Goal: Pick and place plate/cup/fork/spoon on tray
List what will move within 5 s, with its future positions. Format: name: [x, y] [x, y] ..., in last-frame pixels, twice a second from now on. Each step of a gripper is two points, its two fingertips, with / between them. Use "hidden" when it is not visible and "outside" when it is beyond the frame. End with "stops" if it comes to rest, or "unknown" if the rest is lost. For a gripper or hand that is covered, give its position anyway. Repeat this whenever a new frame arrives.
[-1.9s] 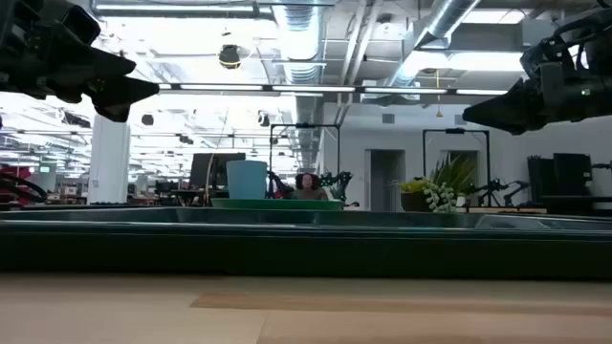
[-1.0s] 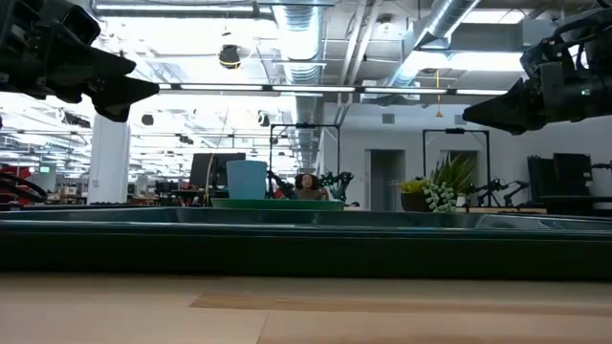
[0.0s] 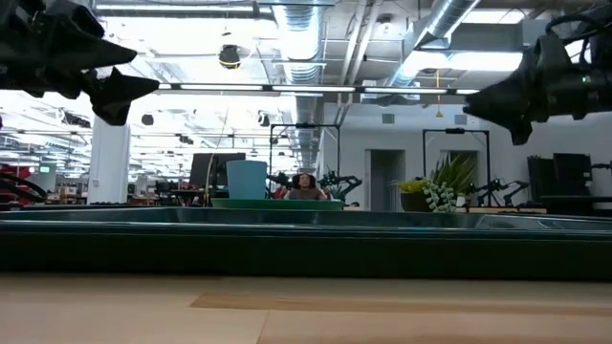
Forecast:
light blue cup: [247, 183] [247, 183] [247, 183] [247, 183] [247, 183] [247, 183] [247, 183] [248, 183] [269, 167] [316, 129] [365, 106]
robot's left gripper: [159, 87]/[139, 62] [166, 94]/[159, 64] [166, 93]/[168, 64] [164, 85]/[167, 57] [163, 105]/[168, 78] [162, 110]/[168, 84] stops
robot's right gripper: [463, 99]/[462, 111] [463, 86]/[462, 103] [464, 37]/[464, 54] [363, 60]/[372, 70] [289, 104]/[305, 112] [260, 139]/[277, 145] [257, 145]/[275, 154] [252, 157]/[269, 166] [265, 168]/[269, 170] [271, 141]/[271, 141] [391, 85]/[391, 86]

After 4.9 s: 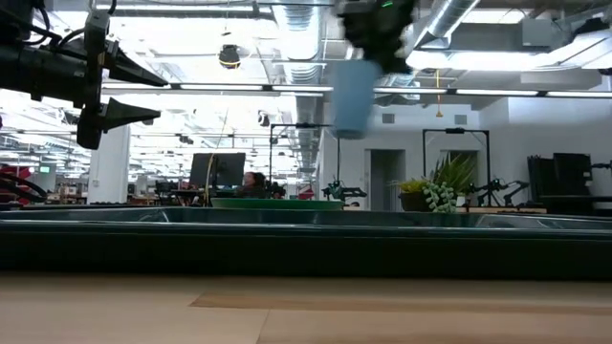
light blue cup: [354, 98] [411, 137] [440, 173] [435, 192] stops
robot's left gripper: [161, 113]/[168, 87] [161, 113]/[167, 87] [159, 114]/[167, 88] [159, 114]/[167, 88] [160, 114]/[167, 87] [160, 114]/[167, 88] [160, 116]/[167, 90] [160, 117]/[167, 91] [160, 113]/[167, 87] [222, 94]/[235, 89] [276, 166]/[277, 166]
robot's right gripper: [360, 91]/[360, 91] [457, 119]/[457, 119] [446, 163]/[447, 163] [444, 169]/[446, 169] [442, 170]/[450, 170] [424, 135]/[439, 141] [327, 82]/[337, 89] [309, 161]/[316, 163] [317, 182]/[323, 186] [330, 73]/[335, 82] outside/[369, 11]

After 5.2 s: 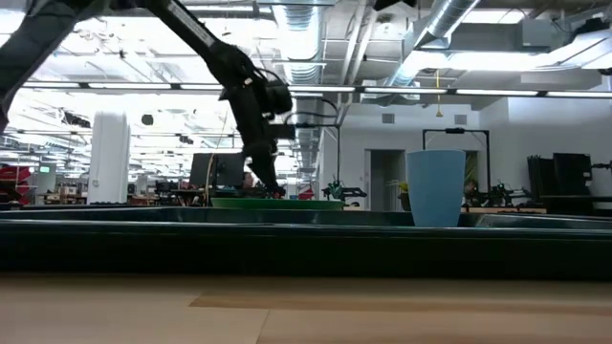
robot's left gripper: [274, 186]/[272, 189] [277, 208]/[273, 212] [272, 211]/[272, 211] [270, 199]/[269, 199] [295, 53]/[295, 53] outside outside outside outside outside outside
robot's right gripper: outside/[375, 9] [381, 14]/[381, 26] [378, 13]/[378, 24] [378, 13]/[378, 24] outside outside outside outside/[465, 7] outside outside outside

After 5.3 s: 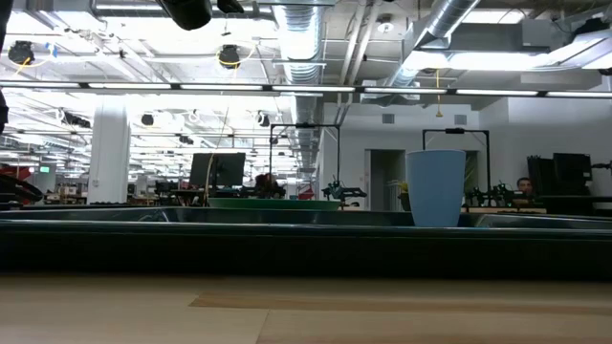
spoon with orange handle: hidden hidden hidden hidden [455, 111] [560, 178] [541, 194] [536, 199] [527, 204] [516, 208] [509, 222]
robot's right gripper: outside outside outside [434, 30]/[434, 30] [505, 113]/[505, 113] [525, 122]/[524, 123] [516, 148]/[515, 149] [506, 168]/[505, 169] [500, 170]/[494, 172] [493, 172]/[485, 175] [494, 171]/[481, 176]

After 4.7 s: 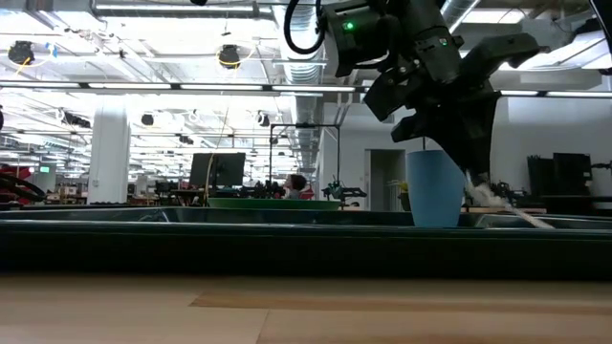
spoon with orange handle: [512, 210] [507, 230] stops
fork with orange handle: hidden hidden hidden hidden hidden [287, 195] [300, 94] hidden hidden hidden hidden
robot's left gripper: outside [254, 10]/outside [287, 143]/[300, 134] [290, 205]/[307, 204] [291, 214]/[295, 214] [299, 201]/[299, 201] [317, 102]/[317, 102] outside outside outside outside
robot's right gripper: [493, 172]/[482, 176] [491, 140]/[481, 147] [451, 15]/[448, 28] outside outside/[445, 8] outside outside outside outside outside outside

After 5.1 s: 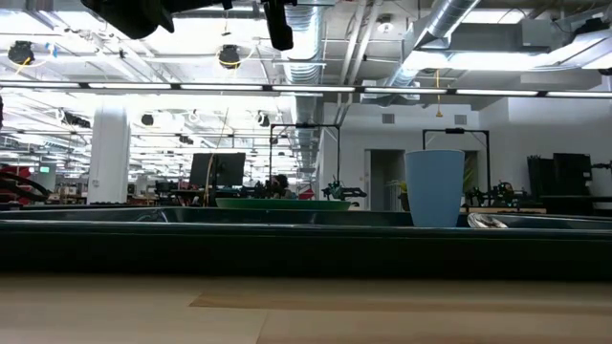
fork with orange handle: hidden hidden hidden [497, 77] [494, 154] [474, 200] [469, 204] [466, 209] [463, 212] [462, 218] [461, 224]
robot's left gripper: outside outside outside outside outside [324, 3]/outside stops
robot's right gripper: outside outside outside [432, 69]/[432, 69] [421, 117]/[421, 117] [412, 155]/[412, 156] [416, 170]/[416, 174] [418, 172]/[417, 181] [419, 171]/[418, 186] [420, 173]/[420, 193] [421, 180]/[421, 200]

